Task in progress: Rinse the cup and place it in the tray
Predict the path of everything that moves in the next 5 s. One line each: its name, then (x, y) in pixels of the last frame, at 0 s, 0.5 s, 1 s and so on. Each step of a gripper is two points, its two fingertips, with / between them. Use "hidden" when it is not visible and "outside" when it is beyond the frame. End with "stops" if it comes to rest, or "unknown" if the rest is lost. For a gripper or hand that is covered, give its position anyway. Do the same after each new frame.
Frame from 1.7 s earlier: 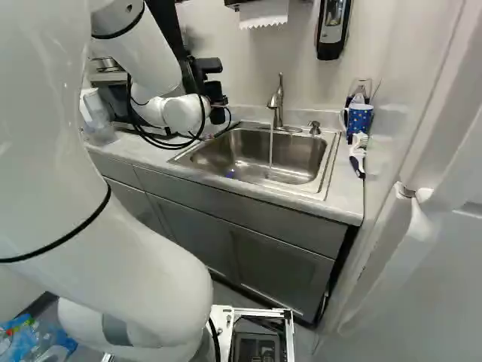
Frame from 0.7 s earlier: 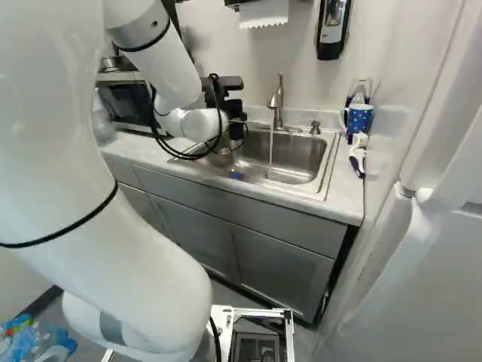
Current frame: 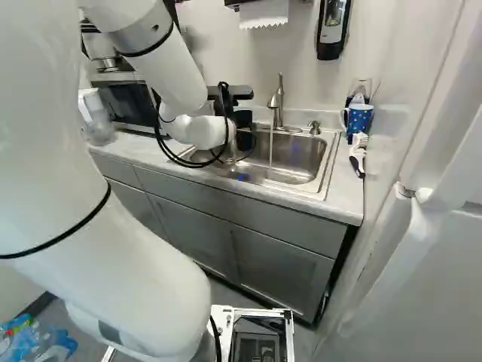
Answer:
dark plastic cup: (244, 130) (252, 134) (260, 138) (268, 141) stops
black robot gripper: (234, 127)/(254, 127) (242, 131)/(262, 131) (250, 135)/(270, 135) (258, 137)/(278, 137) stops

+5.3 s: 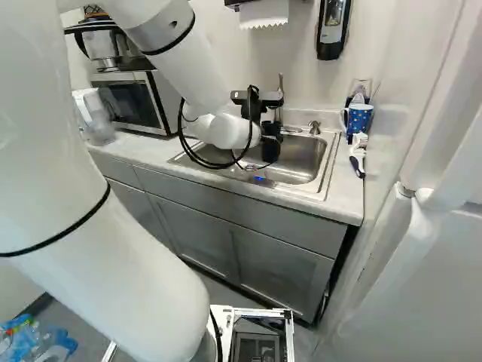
dark plastic cup: (270, 141) (270, 141) (270, 141) (270, 141) (270, 141) (270, 141) (265, 140) (255, 138) (247, 132) (243, 124) (240, 120)
black robot gripper: (261, 137)/(281, 138) (261, 137)/(281, 138) (261, 137)/(281, 138) (261, 137)/(281, 138) (261, 137)/(281, 138) (261, 137)/(281, 138) (255, 136)/(275, 137) (246, 133)/(265, 134) (237, 128)/(257, 128) (233, 120)/(253, 119) (230, 115)/(251, 115)

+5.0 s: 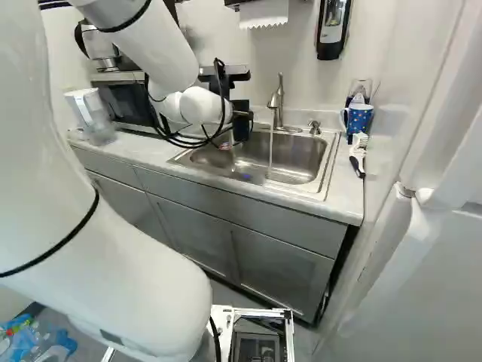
dark plastic cup: (240, 120) (239, 117) (238, 114) (237, 112) (236, 112) (236, 111) (235, 110) stops
black robot gripper: (230, 115)/(251, 115) (228, 112)/(250, 111) (228, 109)/(249, 109) (227, 106)/(249, 111) (228, 103)/(248, 114) (230, 101)/(245, 115) (231, 99)/(242, 117) (233, 98)/(239, 118) (235, 97)/(236, 118) (236, 97)/(233, 118) (237, 97)/(231, 118)

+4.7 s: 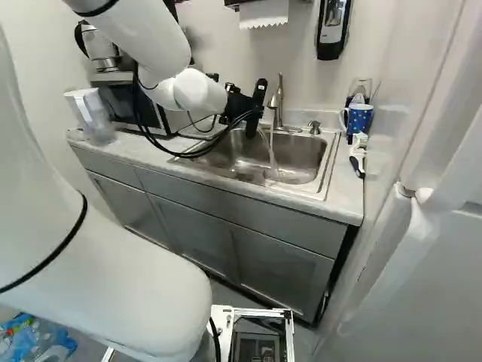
black robot gripper: (237, 97)/(231, 118) (237, 97)/(231, 118) (237, 97)/(233, 118) (235, 97)/(236, 117) (233, 98)/(239, 117) (231, 99)/(243, 117) (229, 102)/(246, 116) (228, 104)/(248, 113) (227, 106)/(249, 110) (227, 108)/(249, 108) (222, 106)/(243, 105)

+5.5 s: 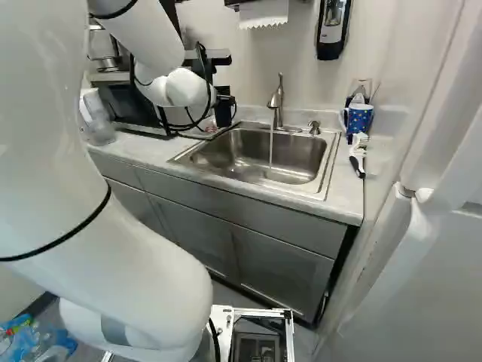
dark plastic cup: (222, 106) (214, 107) (207, 109) (206, 115) stops
black robot gripper: (212, 102)/(233, 100) (203, 103)/(224, 102) (197, 106)/(217, 104) (195, 112)/(215, 110) (191, 112)/(220, 110) (188, 109)/(222, 106) (187, 101)/(221, 99) (186, 93)/(221, 91) (192, 85)/(227, 84) (201, 78)/(236, 78) (211, 73)/(247, 73)

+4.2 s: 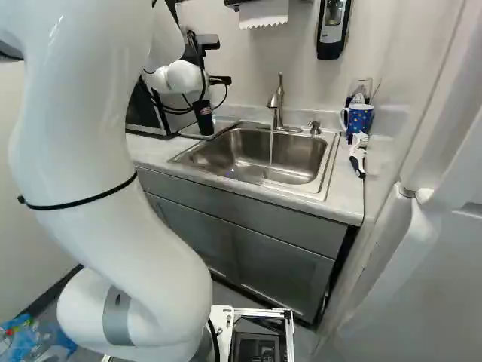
black robot gripper: (194, 81)/(230, 81) (205, 76)/(240, 76) (216, 70)/(251, 71) (227, 67)/(262, 67) (239, 65)/(273, 67) (252, 63)/(280, 64) (268, 63)/(283, 63) (277, 65)/(283, 66) (278, 68)/(283, 68) (278, 70)/(283, 71) (278, 72)/(282, 73)

